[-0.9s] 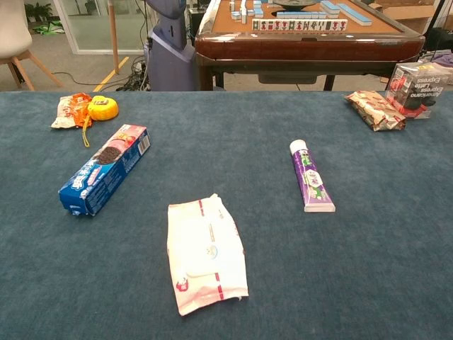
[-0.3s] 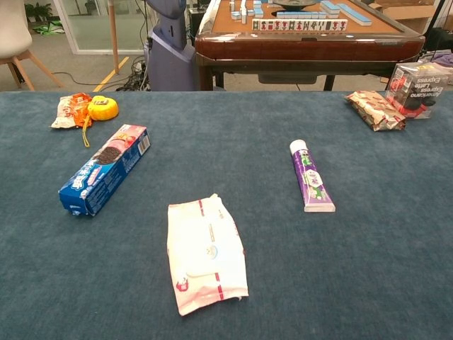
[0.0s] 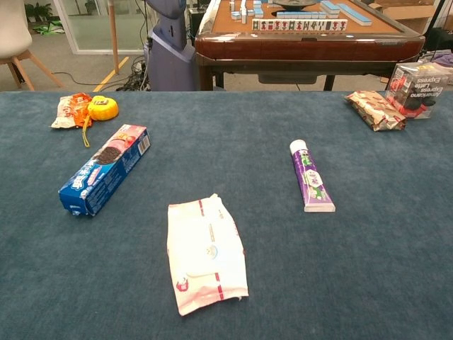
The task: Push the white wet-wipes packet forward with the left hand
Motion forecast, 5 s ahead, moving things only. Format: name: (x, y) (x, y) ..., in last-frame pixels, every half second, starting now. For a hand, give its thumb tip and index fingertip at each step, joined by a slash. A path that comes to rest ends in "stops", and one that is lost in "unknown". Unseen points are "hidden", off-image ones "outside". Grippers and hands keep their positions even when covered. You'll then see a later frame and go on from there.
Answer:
white wet-wipes packet: (207, 254) (207, 254) (207, 254) (207, 254) (207, 254) (207, 254) (207, 254) (207, 254) (207, 254) (207, 247) (210, 232)
left robot hand: outside (0, 273)/(50, 149) (38, 290)/(118, 174) (90, 296)/(164, 183) (136, 302)/(206, 192) (166, 309)/(234, 201) (186, 314)/(249, 209) (197, 309)/(253, 212) (201, 300)/(249, 207) (198, 286)/(240, 196) (196, 268)/(233, 183)

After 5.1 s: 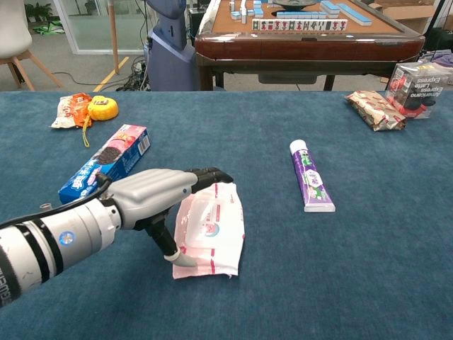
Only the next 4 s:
white wet-wipes packet: (210, 229) (216, 215) (221, 208) (222, 203) (225, 197) (227, 192) stops
left robot hand: (195, 263)/(232, 181) (200, 247)/(229, 169) (208, 239)/(238, 163) (207, 229)/(236, 154) (207, 220)/(233, 147) (204, 210)/(228, 140) (186, 200)/(210, 130) (134, 190)/(166, 110) (65, 188)/(108, 94)

